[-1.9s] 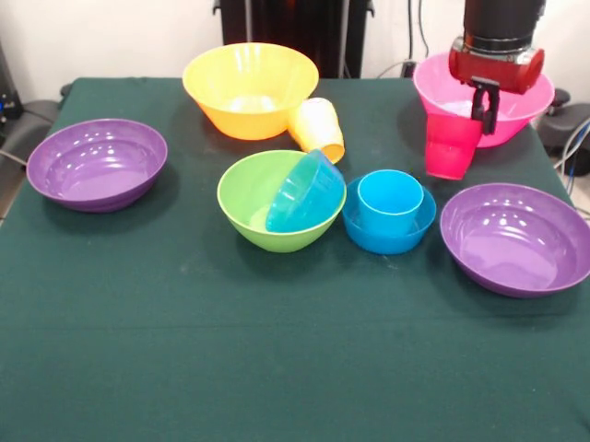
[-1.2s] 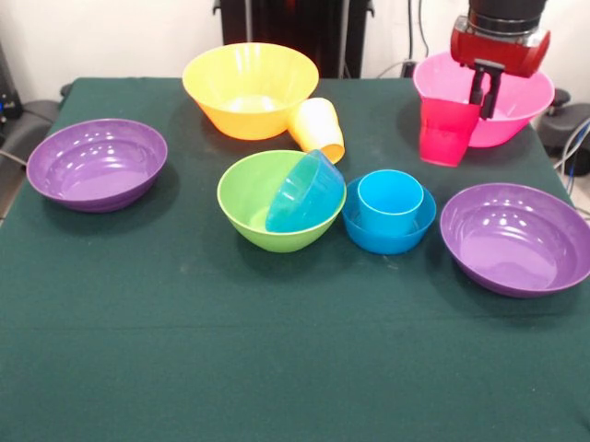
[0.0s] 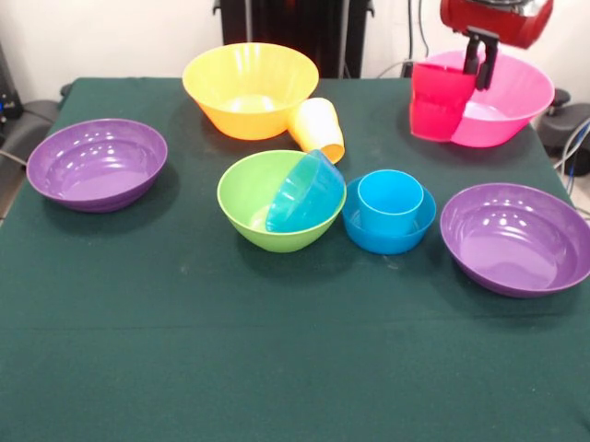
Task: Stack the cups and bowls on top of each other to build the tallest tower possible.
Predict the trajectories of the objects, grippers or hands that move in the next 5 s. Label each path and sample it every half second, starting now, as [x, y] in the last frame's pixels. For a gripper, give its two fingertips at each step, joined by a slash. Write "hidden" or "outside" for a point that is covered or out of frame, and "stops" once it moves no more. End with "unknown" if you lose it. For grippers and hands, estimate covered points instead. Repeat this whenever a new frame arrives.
red cup: [441, 101] [441, 97] [445, 104] [437, 106] [422, 111] [417, 120] [417, 133] [416, 138] [413, 141] [410, 146] [407, 147]
gripper: [476, 90]/[476, 90] [476, 72]/[476, 72] [482, 87]/[482, 87] [478, 93]/[478, 93] [458, 94]/[458, 94] [452, 105]/[452, 105] [451, 125]/[451, 125] [451, 130]/[451, 130] [447, 130]/[447, 130] [444, 140]/[444, 140] [442, 142]/[442, 142]

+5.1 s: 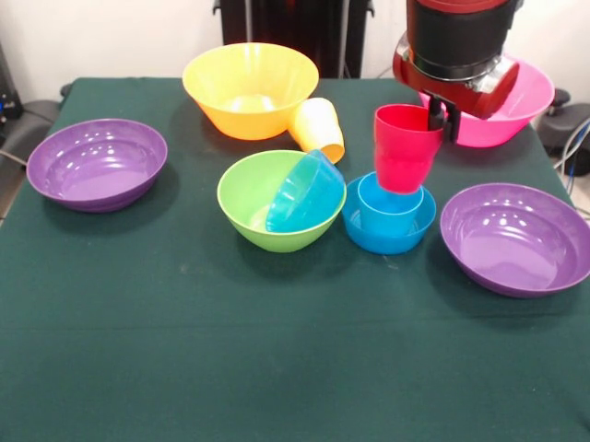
red cup: [407, 147] [386, 134] [364, 155] [366, 162] [369, 165] [373, 166] [376, 168] [383, 171] [392, 171] [399, 168] [399, 167]
gripper: [442, 141]/[442, 141] [424, 126]/[424, 126] [400, 142]/[400, 142] [388, 167]/[388, 167] [400, 171]/[400, 171] [403, 170]/[403, 170] [406, 170]/[406, 170] [412, 168]/[412, 168] [424, 163]/[424, 163] [432, 159]/[432, 159] [432, 154]/[432, 154]

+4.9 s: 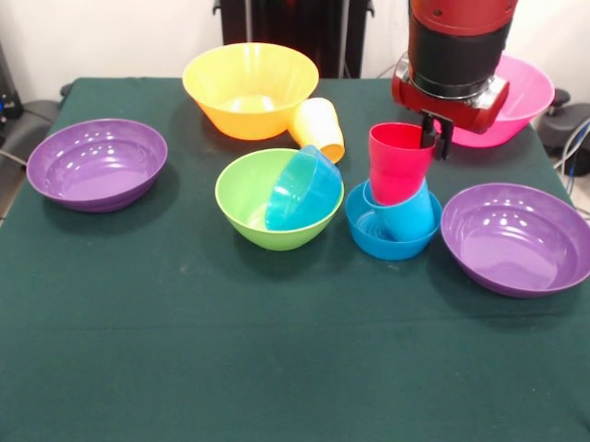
red cup: [400, 165] [397, 173] [408, 179] [425, 181] [430, 183] [422, 187] [411, 191] [407, 192] [407, 191] [406, 190] [411, 191]
blue cup: [400, 205] [397, 198] [405, 196] [421, 195] [426, 198] [420, 203] [410, 206] stops
gripper: [432, 155]/[432, 155] [428, 161]/[428, 161] [437, 180]/[437, 180] [462, 182]/[462, 182] [466, 184]/[466, 184] [461, 188]/[461, 188] [438, 191]/[438, 191] [436, 191]/[436, 191] [436, 191]/[436, 191] [437, 185]/[437, 185] [443, 185]/[432, 180]

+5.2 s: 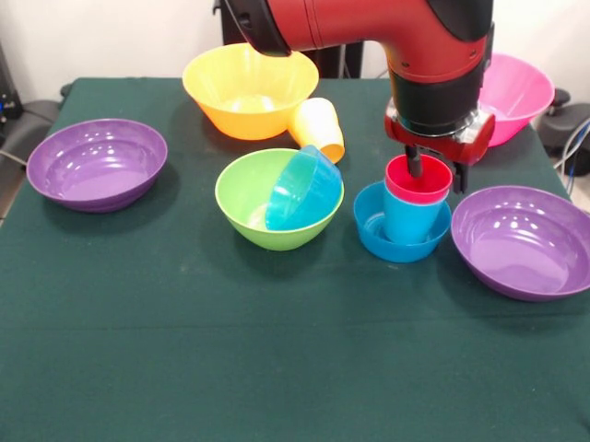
gripper: [454, 189]/[422, 175] [451, 188]/[419, 175] [456, 167]/[421, 153] [464, 118]/[426, 106] [412, 97]/[377, 87] [370, 118]/[337, 109] [372, 153]/[339, 146] [378, 163]/[345, 157] [378, 164]/[345, 158] [373, 163]/[340, 157] [373, 170]/[341, 164]

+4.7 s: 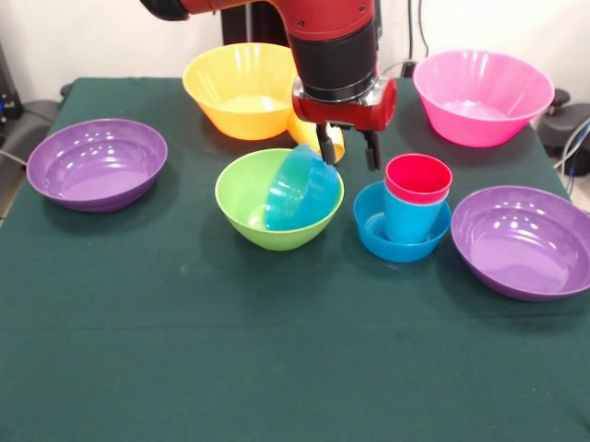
translucent blue bowl: [301, 192] [295, 191] [294, 191] [294, 191] [297, 193] [303, 195] [303, 196] [299, 197] [282, 200] stops
gripper: [373, 163]/[340, 157] [374, 174]/[342, 168] [376, 183]/[345, 178] [373, 182]/[342, 177] [365, 172]/[332, 167] [365, 157]/[330, 151] [362, 148]/[328, 142] [370, 155]/[337, 149] [372, 162]/[340, 157] [370, 150]/[338, 146] [368, 155]/[336, 151]

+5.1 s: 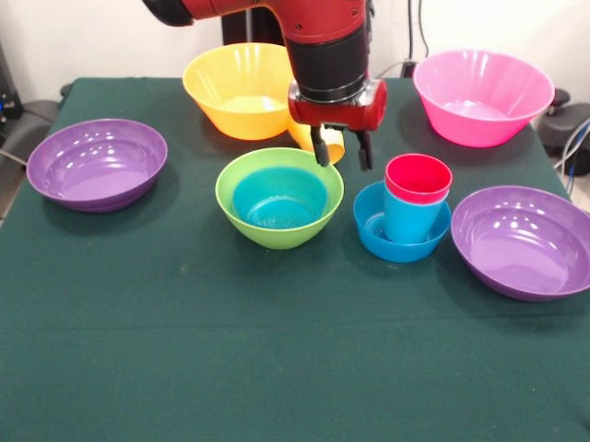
translucent blue bowl: [279, 200] [279, 200] [279, 200] [282, 197] [276, 186] [271, 181] [267, 181] [255, 164] [248, 134] [253, 94] [283, 75]
green bowl: [279, 197] [279, 197] [279, 197] [279, 196] [274, 186] [271, 180] [265, 181] [253, 164] [246, 134] [250, 94] [280, 73]
gripper: [367, 160]/[336, 156] [363, 177]/[332, 173] [358, 180]/[327, 176] [354, 181]/[324, 177] [338, 180]/[336, 180] [338, 180]/[336, 180] [332, 178]/[331, 178] [311, 150]/[311, 150] [304, 118]/[304, 118] [307, 64]/[307, 64] [342, 51]/[342, 51]

